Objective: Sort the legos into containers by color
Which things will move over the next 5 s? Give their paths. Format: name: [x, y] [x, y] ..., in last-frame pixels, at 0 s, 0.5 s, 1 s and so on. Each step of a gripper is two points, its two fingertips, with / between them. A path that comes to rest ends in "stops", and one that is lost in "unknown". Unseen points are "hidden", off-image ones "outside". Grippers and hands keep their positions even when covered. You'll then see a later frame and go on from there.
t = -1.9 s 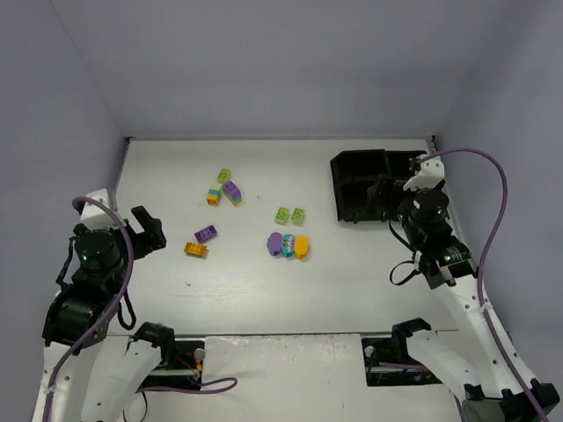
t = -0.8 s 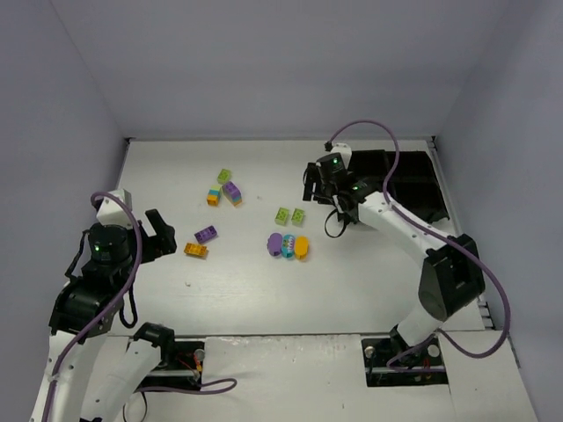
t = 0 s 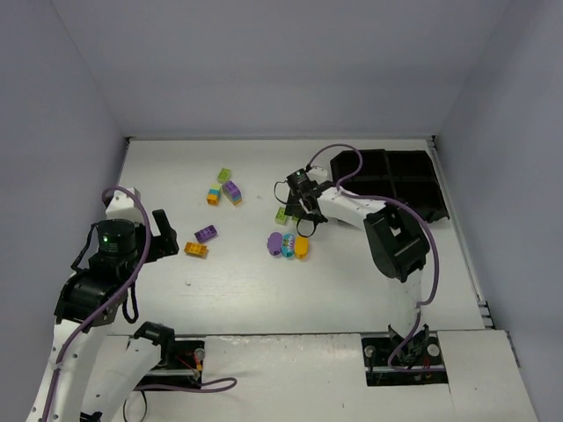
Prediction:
lime green square brick: [298, 215] hidden hidden hidden hidden hidden [417, 171] [417, 171] [417, 171] hidden hidden
lime green square brick: [281, 215] [281, 215] [281, 215] [281, 215] [281, 215] [281, 215] [281, 215] hidden hidden hidden [406, 170]
left gripper: [141, 219]/[159, 210] [141, 219]/[159, 210] [143, 215]/[162, 208] [152, 207]/[171, 200] [154, 206]/[172, 200] [156, 206]/[173, 199] [152, 211]/[169, 203] [142, 221]/[160, 212] [145, 218]/[163, 210] [150, 213]/[169, 205] [159, 207]/[176, 199]
right gripper: [291, 215]/[304, 218] [294, 206]/[304, 209] [380, 151]/[390, 152] [412, 163]/[422, 165] [375, 158]/[389, 159] [339, 153]/[356, 154] [282, 206]/[299, 206] [271, 221]/[290, 221] [313, 183]/[326, 184] [378, 149]/[387, 151] [398, 159]/[409, 162]

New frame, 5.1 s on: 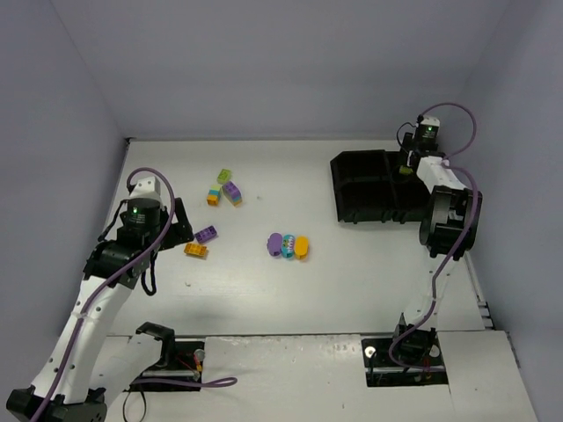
purple rectangular brick: [206, 234] [206, 234] [206, 234] [206, 234] [206, 234] [206, 234] [206, 235] hidden [249, 208] [254, 209] [257, 208]
left gripper: [161, 206]/[178, 198] [160, 206]/[177, 198] [156, 208]/[174, 200] [164, 210]/[181, 203] [190, 213]/[207, 210] [199, 234]/[213, 240] [204, 228]/[215, 234] [227, 202]/[236, 205] [244, 202]/[253, 208] [249, 203]/[257, 210] [251, 203]/[259, 211]
right gripper: [402, 161]/[413, 164] [370, 171]/[389, 173] [298, 193]/[317, 190] [259, 224]/[277, 217] [275, 229]/[293, 222] [305, 226]/[323, 221] [303, 228]/[321, 225] [283, 202]/[299, 210] [262, 197]/[278, 207] [261, 193]/[273, 207] [260, 195]/[271, 208]

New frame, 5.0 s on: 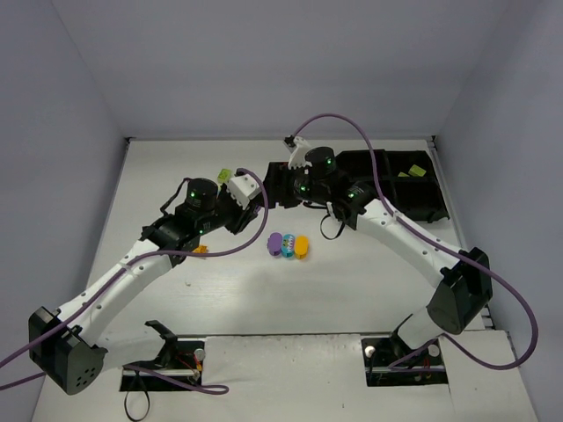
purple rectangular brick: [257, 208] hidden [317, 173] [355, 168] hidden hidden hidden hidden hidden hidden [362, 177]
orange rectangular brick: [195, 250] [195, 250] [195, 250] [195, 250] [195, 250] [195, 250] [195, 250] [197, 249] [212, 224] [232, 203] [251, 211]
left gripper: [251, 203]/[259, 211] [251, 204]/[259, 212] [230, 194]/[247, 198] [193, 211]/[211, 206] [185, 235]/[207, 236] [177, 253]/[208, 245] [177, 254]/[212, 243] [189, 254]/[206, 246] [205, 223]/[215, 220] [224, 200]/[232, 204] [243, 206]/[250, 215]
right gripper: [260, 195]/[271, 208] [260, 203]/[267, 211] [313, 169]/[320, 178] [352, 165]/[361, 168] [354, 156]/[368, 160] [351, 167]/[365, 172] [345, 183]/[357, 192] [341, 185]/[353, 195] [314, 190]/[329, 201] [274, 195]/[293, 206] [255, 202]/[272, 211]

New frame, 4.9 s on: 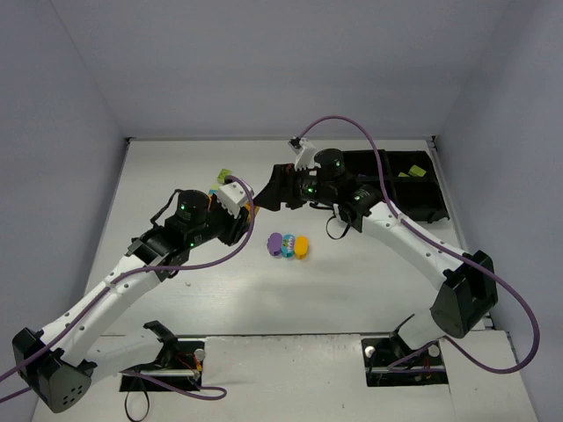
orange rectangular brick: [251, 211] [254, 213] [286, 189] [382, 189] [420, 199] [414, 208] [415, 208] [415, 208] [415, 208] [415, 208] hidden
left gripper: [242, 206]/[249, 215] [246, 207]/[253, 218] [232, 188]/[255, 207] [228, 202]/[250, 208] [228, 209]/[249, 211] [220, 201]/[239, 201] [207, 179]/[225, 177] [199, 179]/[218, 177] [204, 155]/[223, 154] [212, 174]/[230, 174] [216, 176]/[230, 176]
right gripper: [254, 201]/[274, 210] [256, 204]/[264, 213] [286, 183]/[294, 191] [381, 183]/[388, 190] [416, 190]/[426, 195] [406, 180]/[421, 188] [380, 166]/[395, 176] [358, 177]/[373, 189] [355, 179]/[371, 193] [355, 181]/[369, 195] [355, 184]/[370, 197]

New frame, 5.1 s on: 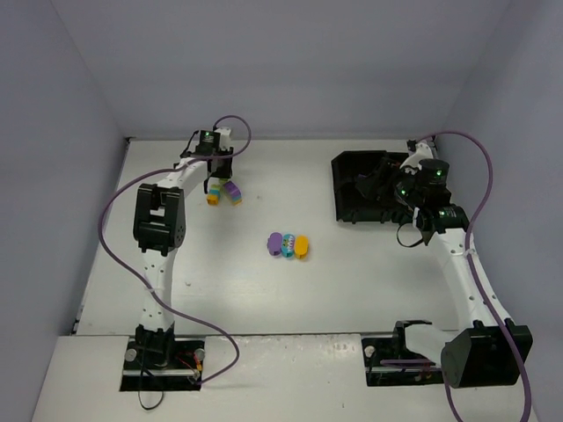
lime green square brick: [224, 176] hidden [260, 177] [264, 183] [266, 189] hidden [278, 181] hidden [408, 170] [396, 171] hidden
left gripper: [217, 176]/[230, 176] [219, 125]/[228, 125] [254, 169]/[262, 180] [260, 177]/[265, 189] [260, 182]/[266, 194] [259, 182]/[265, 195] [242, 168]/[261, 191] [226, 186]/[245, 190] [227, 198]/[245, 201] [246, 201]/[262, 213] [266, 214]/[272, 234]
right gripper: [355, 185]/[370, 198] [345, 171]/[364, 185] [293, 168]/[316, 178] [268, 177]/[291, 185] [263, 179]/[282, 189] [264, 183]/[272, 191] [286, 173]/[295, 180] [395, 146]/[403, 152] [403, 163]/[413, 167] [397, 146]/[412, 155] [383, 164]/[397, 178]

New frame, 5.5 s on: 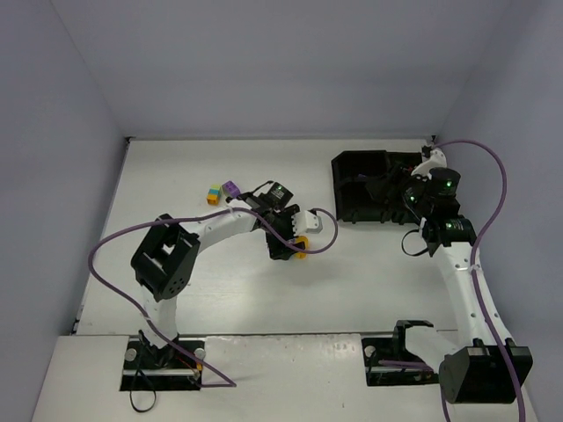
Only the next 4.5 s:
orange rounded brick: [301, 247] [301, 246] [298, 244] [293, 207] [287, 207] [286, 207] [300, 198] [357, 180] [420, 190] [420, 203]
left gripper: [288, 228]/[283, 257] [287, 232]/[285, 256] [284, 234]/[284, 254] [272, 180]/[288, 216] [263, 182]/[282, 218] [261, 182]/[281, 218] [258, 185]/[276, 218] [251, 195]/[268, 217] [249, 194]/[266, 211] [247, 195]/[263, 212]
right gripper: [367, 185]/[382, 201] [364, 189]/[382, 206] [361, 193]/[381, 209] [320, 192]/[341, 202] [290, 192]/[307, 203] [285, 197]/[295, 206] [299, 187]/[304, 199] [357, 166]/[357, 181] [421, 180]/[429, 190] [418, 193]/[429, 202]

